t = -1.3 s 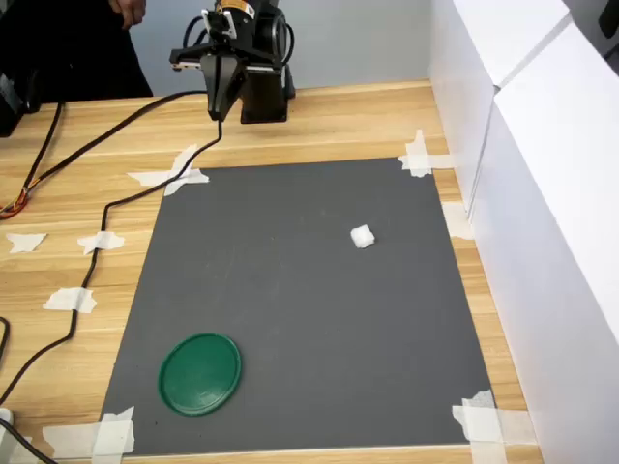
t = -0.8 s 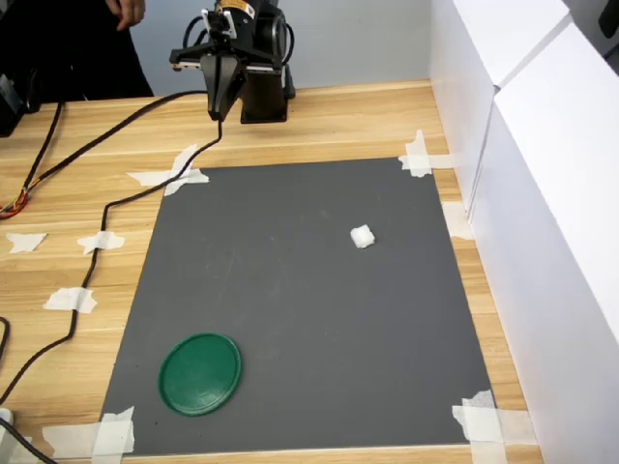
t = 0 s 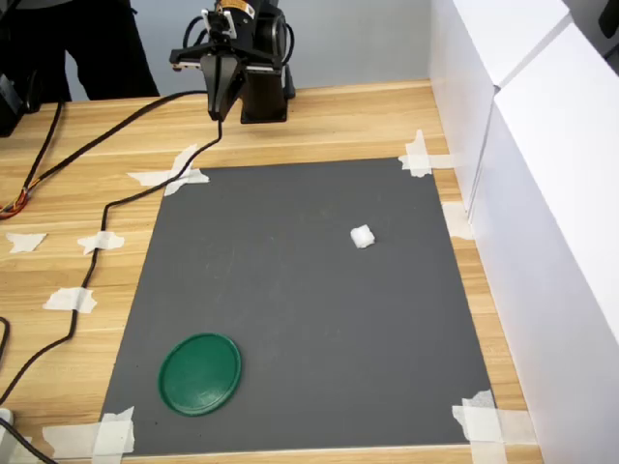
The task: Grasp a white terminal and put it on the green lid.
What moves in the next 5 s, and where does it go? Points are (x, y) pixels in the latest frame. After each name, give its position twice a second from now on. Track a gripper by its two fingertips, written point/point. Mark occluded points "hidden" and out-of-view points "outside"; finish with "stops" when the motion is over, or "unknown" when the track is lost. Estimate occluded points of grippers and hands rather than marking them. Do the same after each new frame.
black robot gripper: (214, 120)/(221, 121) (217, 128)/(224, 129) (217, 125)/(225, 125) (234, 120)/(248, 117) (236, 127)/(276, 114) (260, 148)/(306, 133) (309, 186)/(352, 168) (326, 223)/(372, 210) (334, 237)/(378, 225) (335, 248)/(380, 234) (343, 249)/(369, 240)

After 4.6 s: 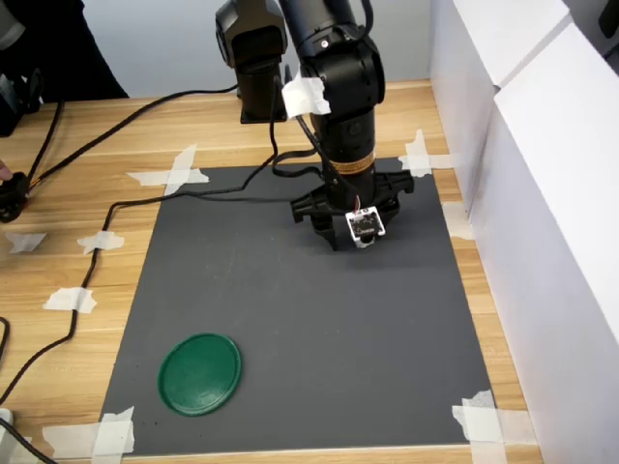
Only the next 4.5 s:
white terminal block: (363, 237) (356, 239) (351, 237) (304, 250) (213, 284) (203, 319) (193, 354) (189, 368) stops
black robot gripper: (336, 249)/(380, 235) (344, 249)/(367, 241) (341, 246)/(363, 239) (292, 259)/(317, 253) (199, 294)/(229, 291) (182, 330)/(223, 325) (165, 365)/(217, 359) (168, 320)/(215, 315) (185, 221)/(215, 219) (203, 122)/(215, 123)

